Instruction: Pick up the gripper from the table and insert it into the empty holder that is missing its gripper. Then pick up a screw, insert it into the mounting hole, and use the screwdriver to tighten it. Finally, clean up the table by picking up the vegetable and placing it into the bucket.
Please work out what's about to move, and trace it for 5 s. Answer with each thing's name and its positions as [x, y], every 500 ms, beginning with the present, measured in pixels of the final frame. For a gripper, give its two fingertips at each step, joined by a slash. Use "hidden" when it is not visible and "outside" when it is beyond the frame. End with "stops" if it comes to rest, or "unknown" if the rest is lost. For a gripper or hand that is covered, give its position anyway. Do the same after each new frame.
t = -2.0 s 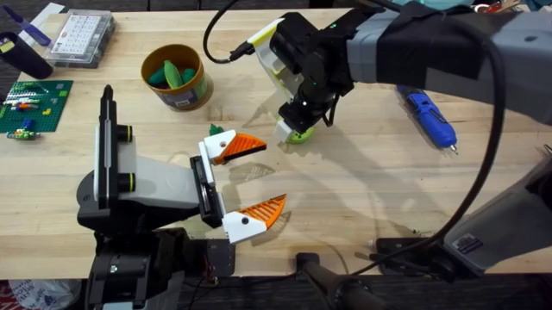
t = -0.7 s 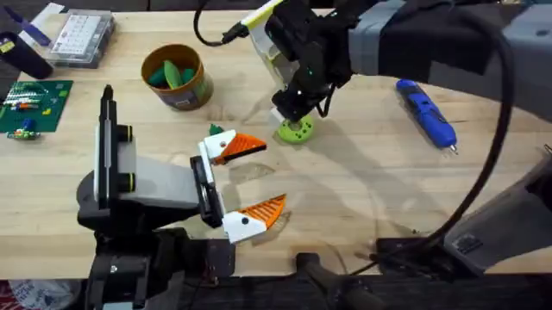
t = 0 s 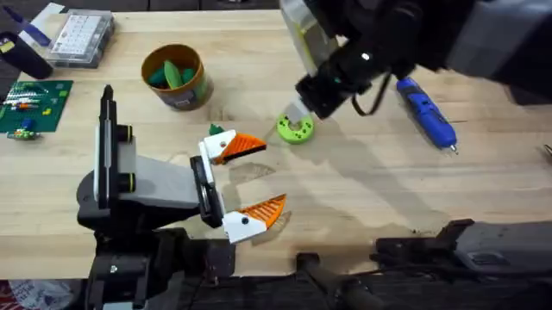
lime green ring-shaped screw holder: [296, 128] [294, 127] [294, 127] [295, 127] [296, 127] [293, 128] [289, 128] [288, 129] [288, 129] [288, 129] [283, 129]
robot's right gripper: [294, 112]/[309, 99] [296, 122]/[311, 110] [284, 122]/[298, 111] [281, 126]/[294, 116] [278, 123]/[291, 113] [279, 121]/[287, 114] [282, 115]/[282, 115] stops

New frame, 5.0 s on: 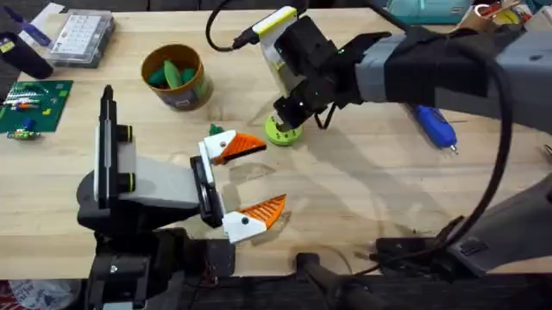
small black screw: hidden hidden [281, 118] [282, 113] [285, 102] hidden hidden hidden hidden hidden hidden
robot's right gripper: [282, 115]/[282, 115] [282, 115]/[282, 115] [286, 111]/[286, 111] [287, 107]/[287, 107] [284, 93]/[284, 93] [243, 96]/[243, 96] [227, 116]/[227, 116] [225, 120]/[225, 120] [222, 121]/[222, 121] [219, 131]/[219, 131] [219, 132]/[219, 132]

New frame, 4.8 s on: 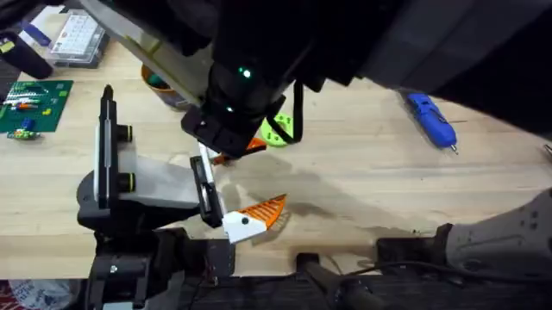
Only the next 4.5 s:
robot's right gripper: [219, 132]/[219, 132] [220, 134]/[220, 134] [221, 138]/[221, 138] [215, 150]/[229, 129] [210, 156]/[241, 112] [210, 156]/[241, 112] [201, 155]/[235, 107] [206, 153]/[242, 101] stops

